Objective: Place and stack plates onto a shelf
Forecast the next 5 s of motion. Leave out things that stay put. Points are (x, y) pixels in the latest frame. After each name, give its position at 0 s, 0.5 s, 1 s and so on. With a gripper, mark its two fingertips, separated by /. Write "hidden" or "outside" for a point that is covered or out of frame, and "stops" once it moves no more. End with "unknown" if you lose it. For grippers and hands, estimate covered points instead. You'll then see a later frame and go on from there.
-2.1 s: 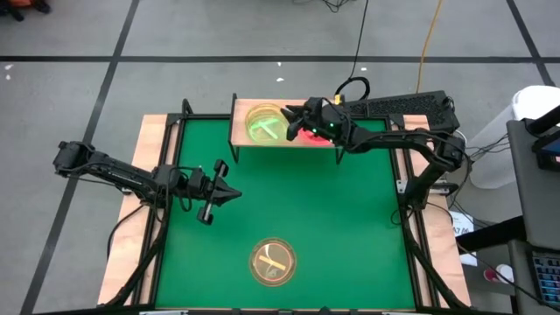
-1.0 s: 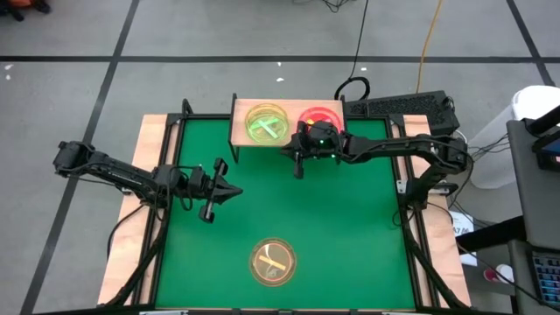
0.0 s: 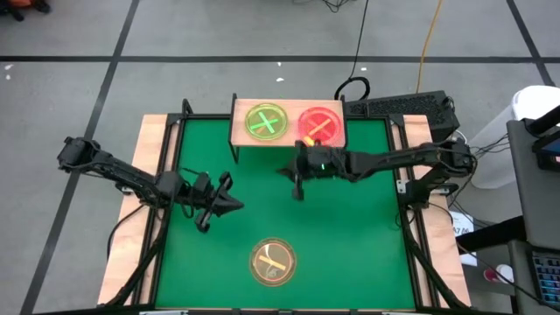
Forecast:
translucent orange plate: (272, 262) (272, 262) (272, 262) (272, 262) (272, 262) (272, 262) (273, 260) (274, 257) (274, 250) (275, 228) (272, 189)
robot's left gripper: (243, 206)/(242, 206) (265, 207)/(266, 207) (264, 231)/(264, 232) (258, 247)/(257, 251) (248, 264)/(246, 267) (254, 270)/(252, 273) (253, 271)/(251, 274) (255, 268)/(254, 270) (258, 265)/(258, 265) (262, 251)/(262, 251) (270, 222)/(270, 222)
robot's right gripper: (274, 170)/(274, 170) (318, 194)/(318, 194) (356, 191)/(356, 191) (358, 190)/(358, 190) (358, 190)/(358, 190) (356, 192)/(356, 192) (356, 192)/(356, 192) (356, 192)/(356, 192) (355, 193)/(355, 193) (351, 196)/(351, 196) (351, 196)/(351, 196)

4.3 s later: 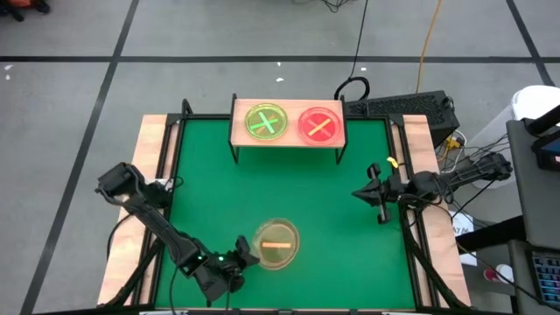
translucent orange plate: (276, 243) (273, 205) (271, 166) (269, 135) (269, 116) (267, 116) (267, 117) (269, 120) stops
robot's left gripper: (259, 262)/(259, 262) (267, 233)/(267, 233) (270, 196)/(270, 197) (258, 144)/(258, 145) (261, 136)/(261, 137) (260, 137)/(260, 137) (261, 135)/(261, 136) (263, 133)/(263, 136) (262, 133)/(262, 137) (263, 136)/(263, 140) (257, 151)/(257, 155)

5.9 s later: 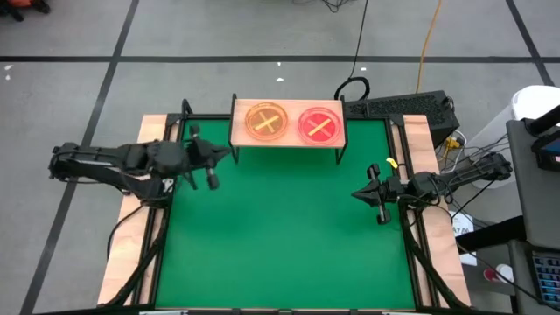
robot's left gripper: (235, 149)/(235, 149) (212, 178)/(212, 179) (216, 190)/(216, 191) (215, 194)/(215, 194) (211, 207)/(211, 208) (206, 209)/(206, 210) (205, 219)/(204, 220) stops

